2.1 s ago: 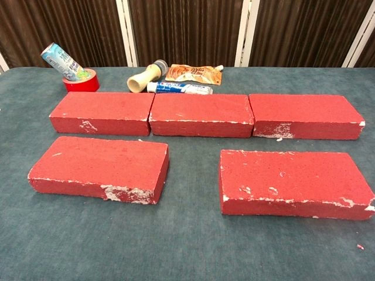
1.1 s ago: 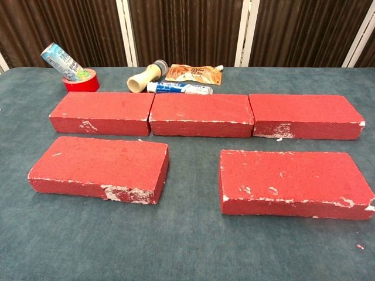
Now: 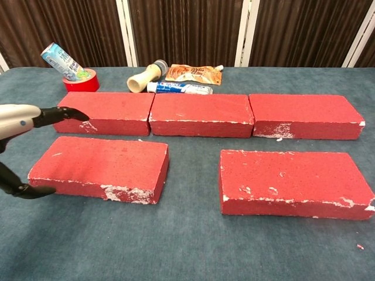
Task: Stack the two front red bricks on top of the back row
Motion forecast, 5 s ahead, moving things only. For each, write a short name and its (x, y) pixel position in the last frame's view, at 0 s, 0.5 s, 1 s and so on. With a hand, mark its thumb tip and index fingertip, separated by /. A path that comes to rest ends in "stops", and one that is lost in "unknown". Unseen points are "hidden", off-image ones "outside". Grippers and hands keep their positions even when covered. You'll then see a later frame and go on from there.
red brick with large white patch: (100, 170) (100, 170) (100, 170) (100, 170) (98, 168) (98, 166) (99, 164) (94, 161) (86, 160) (77, 156) (64, 134)
left robot hand: (54, 190)/(88, 119) (98, 182)/(124, 115) (120, 179)/(143, 120) (121, 182)/(142, 128) (108, 188)/(131, 136) (100, 187)/(128, 138) (100, 187)/(128, 137) (97, 185)/(125, 135) (90, 184)/(117, 134) (83, 179)/(108, 129) (68, 159)/(92, 102)

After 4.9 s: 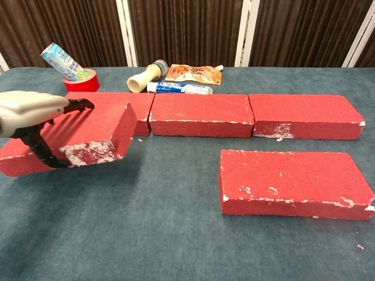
red brick with large white patch: (65, 139) (60, 114) (107, 90) (143, 90) (147, 87) (148, 93) (150, 98) stops
left robot hand: (70, 164)/(94, 107) (63, 141)/(87, 81) (110, 116)/(133, 59) (147, 112)/(167, 62) (154, 107)/(171, 63) (156, 109)/(171, 68) (158, 111)/(174, 71) (145, 107)/(163, 63) (111, 94)/(131, 37) (31, 108)/(44, 53) outside

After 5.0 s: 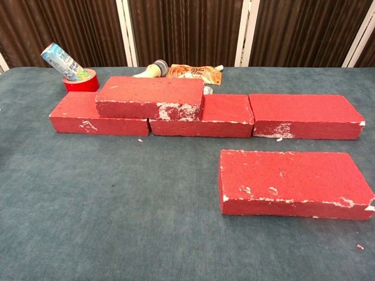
red brick with small white chips: (295, 184) (295, 184) (295, 184) (295, 184) (295, 184) (295, 184) (294, 185) (296, 170) (306, 129) (306, 83) (270, 62)
right robot hand: outside (374, 196)/(350, 123) (331, 198)/(291, 124) (314, 211)/(272, 140) (307, 212)/(267, 144) (303, 213)/(263, 147) (299, 215)/(260, 148) (299, 197)/(263, 129) (306, 154)/(275, 87) (303, 100)/(281, 42) (271, 79)/(246, 31)

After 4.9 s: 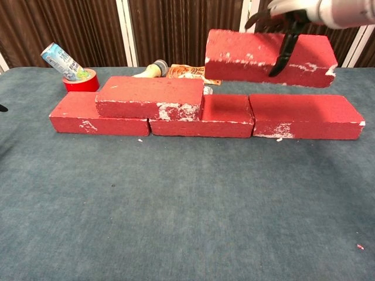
red brick with large white patch: (150, 98) (150, 98) (149, 99) (146, 99) (145, 99) (142, 99) stops
red brick with small white chips: (270, 59) (272, 78) (265, 88) (257, 92) (255, 95) (253, 96) (252, 98) (251, 97) (250, 98) stops
left robot hand: (0, 173)/(7, 110) (0, 177)/(10, 114) (0, 179)/(10, 116) (0, 180)/(10, 117) (0, 180)/(8, 117) (0, 180)/(8, 117) (0, 181)/(8, 118) (0, 183)/(7, 119) (0, 182)/(6, 119) (0, 181)/(5, 118) (0, 179)/(5, 115)
right robot hand: (270, 76)/(246, 27) (273, 94)/(247, 50) (266, 104)/(240, 61) (259, 108)/(235, 62) (257, 111)/(231, 69) (254, 112)/(229, 70) (254, 114)/(229, 73) (254, 112)/(229, 72) (253, 113)/(227, 73) (251, 112)/(227, 72) (259, 102)/(234, 55)

